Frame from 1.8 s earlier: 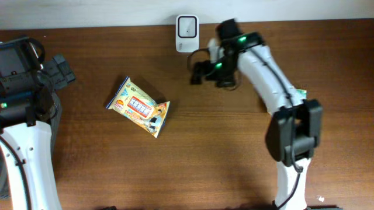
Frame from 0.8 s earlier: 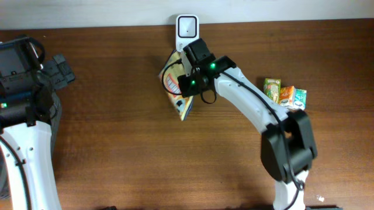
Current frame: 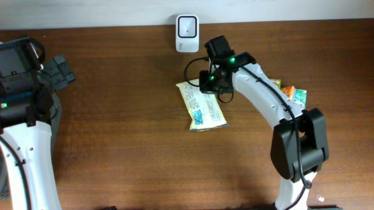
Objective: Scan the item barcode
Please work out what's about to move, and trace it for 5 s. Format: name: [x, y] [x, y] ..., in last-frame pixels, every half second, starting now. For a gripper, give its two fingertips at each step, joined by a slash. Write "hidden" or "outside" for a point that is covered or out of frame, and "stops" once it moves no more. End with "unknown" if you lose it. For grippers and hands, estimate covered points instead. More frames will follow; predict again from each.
yellow snack bag: [202, 105] [199, 110] [198, 113] [196, 113] [191, 112] [188, 105] [196, 73] [203, 41] [220, 26] [248, 36] [277, 45]
robot's right gripper: [201, 88]/[204, 89] [211, 80]/[215, 81] [172, 93]/[183, 91] [227, 81]/[242, 83] [206, 111]/[224, 119] [202, 111]/[204, 112] [227, 60]/[227, 60] [211, 40]/[211, 40] [203, 12]/[203, 12] [192, 12]/[192, 12] outside

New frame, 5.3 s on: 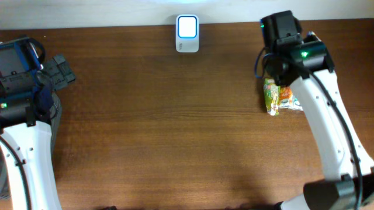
yellow snack bag: [294, 51] [296, 67] [298, 82] [300, 98] stops
robot's left gripper: [23, 82]/[59, 65] [23, 81]/[59, 65] [23, 82]/[59, 65] [23, 82]/[59, 65] [23, 82]/[59, 65] [23, 81]/[59, 65] [23, 81]/[59, 65] [32, 105]/[66, 88] [78, 141]/[107, 132] [80, 137]/[111, 131] [80, 137]/[111, 131]
robot's right gripper: [315, 53]/[315, 53] [306, 85]/[329, 76] [262, 54]/[299, 45] [265, 59]/[305, 48] [285, 90]/[327, 85] [264, 125]/[297, 120] [261, 128]/[292, 123] stops

